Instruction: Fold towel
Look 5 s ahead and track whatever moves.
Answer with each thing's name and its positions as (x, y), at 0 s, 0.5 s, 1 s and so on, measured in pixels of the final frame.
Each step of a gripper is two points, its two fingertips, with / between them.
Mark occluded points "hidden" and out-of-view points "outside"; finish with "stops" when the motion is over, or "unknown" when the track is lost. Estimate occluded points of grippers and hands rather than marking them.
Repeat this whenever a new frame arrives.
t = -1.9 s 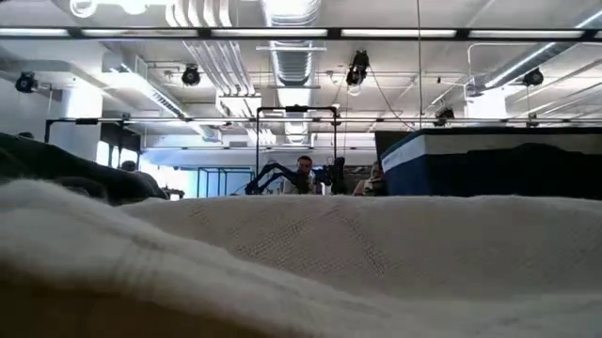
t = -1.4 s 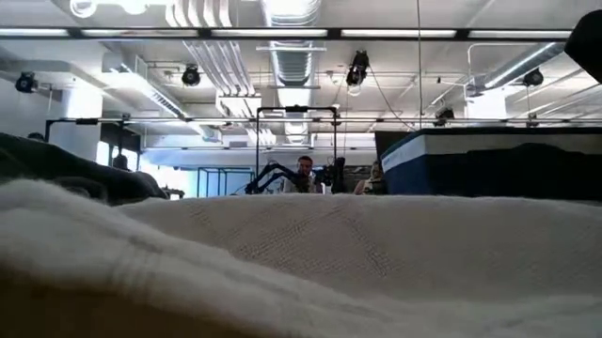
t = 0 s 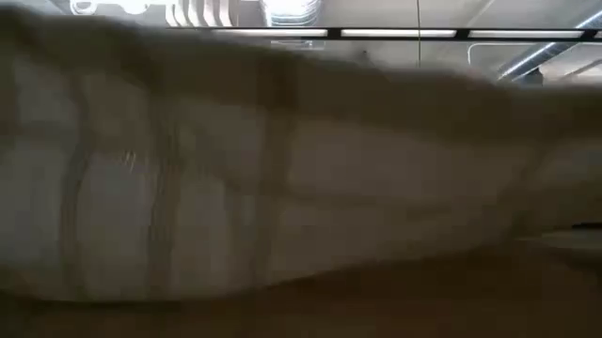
white plaid towel: (282, 169) (301, 164) (301, 169) (301, 169) (301, 166) (306, 160) (301, 146) (301, 169) (293, 179) (285, 189) (276, 193)
left gripper: outside outside outside outside outside outside outside outside outside (147, 101)/(152, 98) (167, 133)/(172, 129)
right gripper: outside outside outside outside outside outside outside outside outside (370, 119)/(375, 121) (369, 140)/(374, 142)

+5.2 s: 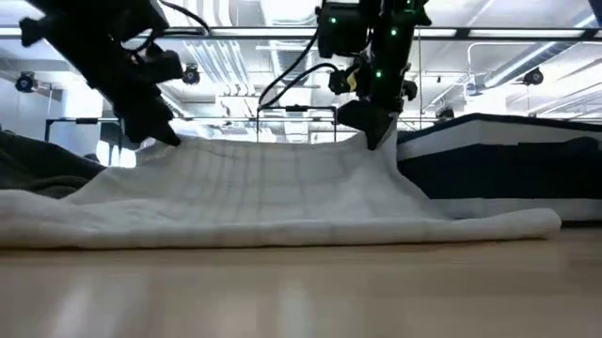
white plaid towel: (273, 195) (268, 208) (263, 221) (263, 221) (263, 221) (275, 236) (287, 252) (297, 266) (301, 270) stops
left gripper: (175, 146)/(180, 142) (180, 143)/(184, 139) (184, 140)/(188, 137) (187, 155)/(192, 152) (126, 207)/(138, 207) (102, 210)/(116, 210) (78, 213)/(95, 212) (67, 217)/(86, 215) (112, 219)/(131, 216) (164, 199)/(173, 196) (185, 191)/(191, 189)
right gripper: (369, 148)/(373, 150) (365, 151)/(370, 153) (362, 153)/(367, 155) (354, 131)/(365, 133) (412, 221)/(426, 221) (463, 197)/(479, 200) (514, 174)/(532, 179) (558, 169)/(577, 176) (574, 236)/(594, 242) (550, 193)/(573, 199) (545, 184)/(573, 189)

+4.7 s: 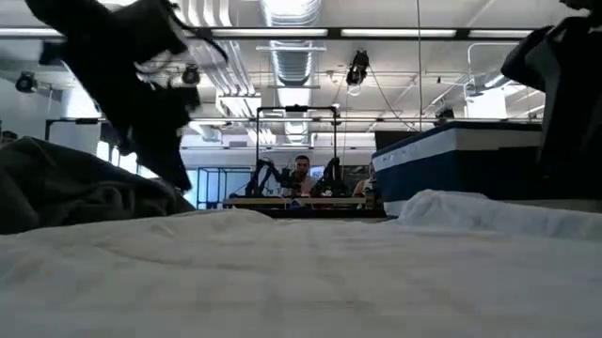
left gripper: (184, 191)/(190, 188) (185, 192)/(192, 189) (185, 193)/(193, 191) (249, 201)/(257, 198) (170, 220)/(185, 218) (146, 222)/(164, 220) (140, 223)/(159, 221) (33, 228)/(52, 225) (93, 177)/(104, 174) (76, 161)/(86, 158) (30, 156)/(42, 153)
right gripper: (540, 177)/(564, 182) (548, 189)/(579, 194) (557, 201)/(593, 205) (556, 212)/(596, 217) (584, 239)/(600, 242) (595, 246)/(600, 249) (600, 246)/(600, 250) outside outside outside outside

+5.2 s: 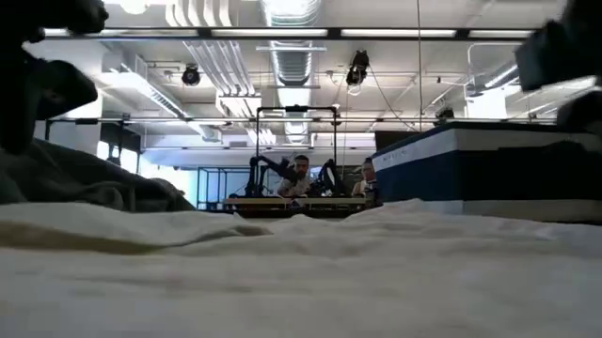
white plaid towel: (299, 270) (299, 271) (296, 269) (295, 268) (296, 268) (296, 268) (291, 263) (284, 256) (292, 267) (293, 267) (298, 271)
left gripper: (11, 154)/(24, 151) (3, 208)/(7, 204) outside (17, 205)/(39, 202) (74, 173)/(91, 169) (116, 201)/(138, 199) (127, 203)/(145, 201) (92, 173)/(106, 170) (26, 219)/(41, 215) (19, 227)/(35, 223) (27, 212)/(47, 208)
right gripper: outside (493, 247)/(519, 252) (501, 248)/(529, 253) (474, 230)/(499, 235) (456, 218)/(477, 223) (456, 221)/(477, 226) (460, 228)/(483, 233) (466, 233)/(490, 238) (466, 234)/(489, 240) (463, 231)/(489, 236) (457, 225)/(483, 235)

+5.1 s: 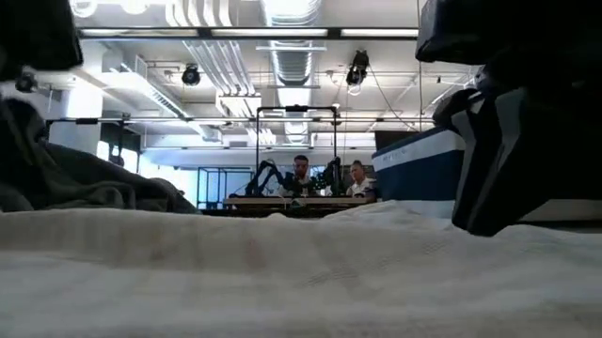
left gripper: (28, 208)/(49, 205) outside (58, 208)/(75, 200) (109, 228)/(125, 224) (69, 194)/(78, 190) (5, 228)/(9, 225) (28, 197)/(38, 193) (38, 176)/(55, 171) (30, 169)/(52, 164) (22, 162)/(50, 158) (0, 171)/(11, 167)
right gripper: (455, 223)/(482, 235) (510, 239)/(532, 244) (498, 220)/(519, 226) (563, 238)/(585, 244) (433, 155)/(443, 158) (385, 213)/(392, 214) (389, 172)/(397, 173) (411, 152)/(422, 154) (462, 165)/(478, 169) (512, 178)/(534, 183) (442, 206)/(459, 210)

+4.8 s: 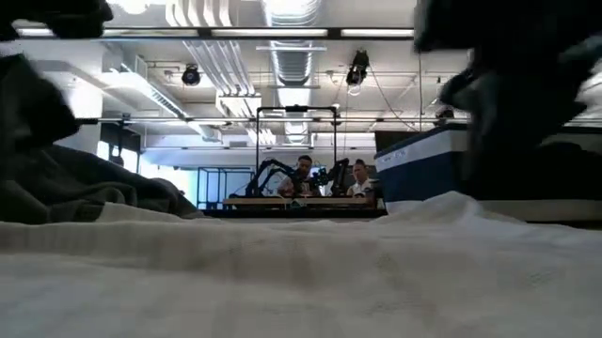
white plaid towel: (301, 272) (301, 273) (301, 273) (301, 273) (301, 273) (301, 273) (301, 273) (301, 273) (301, 273) (301, 267) (301, 238)
left gripper: (0, 171)/(11, 167) outside outside outside outside (134, 141)/(143, 136) outside outside outside outside outside
right gripper: (465, 192)/(483, 197) (408, 228)/(423, 230) (388, 203)/(396, 204) outside outside outside outside outside outside outside outside

